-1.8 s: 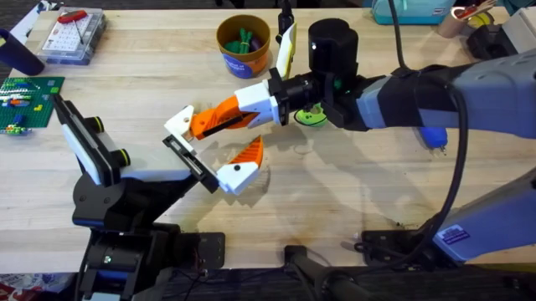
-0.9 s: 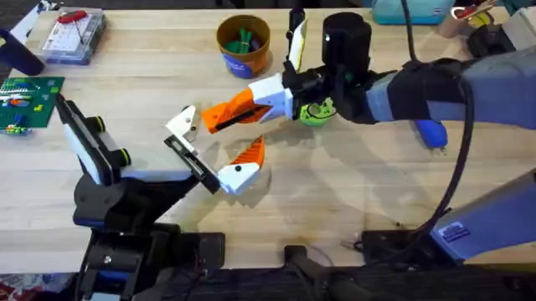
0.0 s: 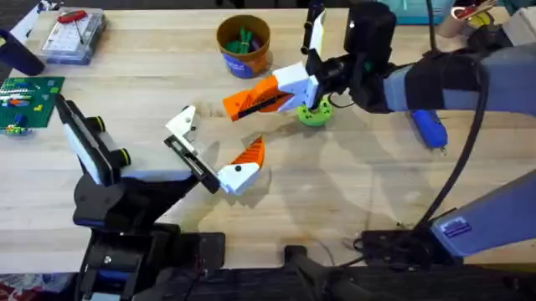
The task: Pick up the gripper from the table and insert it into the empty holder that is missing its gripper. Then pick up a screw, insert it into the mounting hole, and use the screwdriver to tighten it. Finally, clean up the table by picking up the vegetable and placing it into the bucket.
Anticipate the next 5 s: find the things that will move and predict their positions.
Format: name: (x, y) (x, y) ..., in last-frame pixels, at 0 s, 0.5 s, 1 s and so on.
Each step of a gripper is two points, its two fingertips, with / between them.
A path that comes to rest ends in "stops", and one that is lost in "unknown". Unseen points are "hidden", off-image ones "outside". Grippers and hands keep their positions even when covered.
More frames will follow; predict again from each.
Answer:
orange gripper finger: (245, 103) (247, 101) (248, 103) (246, 109) (235, 138) (234, 140) (235, 135) (235, 130) (233, 130) stops
left gripper: (195, 106)/(261, 135) (190, 105)/(258, 130) (205, 110)/(268, 151) (218, 115)/(276, 167) (218, 115)/(277, 167) (218, 115)/(277, 167) (218, 115)/(277, 167) (217, 114)/(276, 167) (216, 113)/(276, 165) stops
right gripper: (250, 94)/(255, 106) (251, 92)/(256, 105) (251, 94)/(256, 106) (249, 101)/(254, 113) (240, 128)/(246, 140) (239, 130)/(244, 142) (240, 125)/(245, 137) (240, 121)/(246, 134) (237, 121)/(243, 134) (234, 121)/(240, 134) (231, 120)/(237, 133)

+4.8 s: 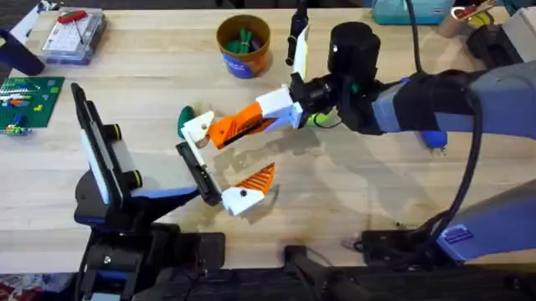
orange gripper finger: (230, 129) (228, 127) (227, 125) (225, 122) (222, 119) (219, 119) (216, 121) (216, 123) (221, 127) (226, 130) (226, 131)
left gripper: (214, 112)/(275, 162) (211, 111)/(273, 160) (209, 110)/(272, 158) (209, 110)/(272, 157) (209, 110)/(272, 157) (209, 110)/(272, 158) (210, 110)/(272, 158) (217, 113)/(273, 161) (234, 120)/(276, 166) (251, 126)/(278, 171) (252, 128)/(278, 172)
right gripper: (232, 121)/(238, 134) (230, 118)/(236, 131) (228, 115)/(234, 128) (226, 112)/(232, 124) (223, 110)/(228, 122) (218, 111)/(224, 123) (214, 114)/(219, 125) (209, 115)/(217, 127) (205, 113)/(216, 130) (201, 111)/(215, 132) (216, 97)/(225, 116)

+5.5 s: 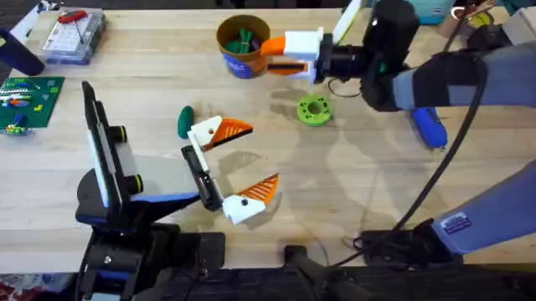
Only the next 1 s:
right gripper: (260, 51)/(268, 67) (279, 37)/(300, 51) (329, 39)/(350, 39)

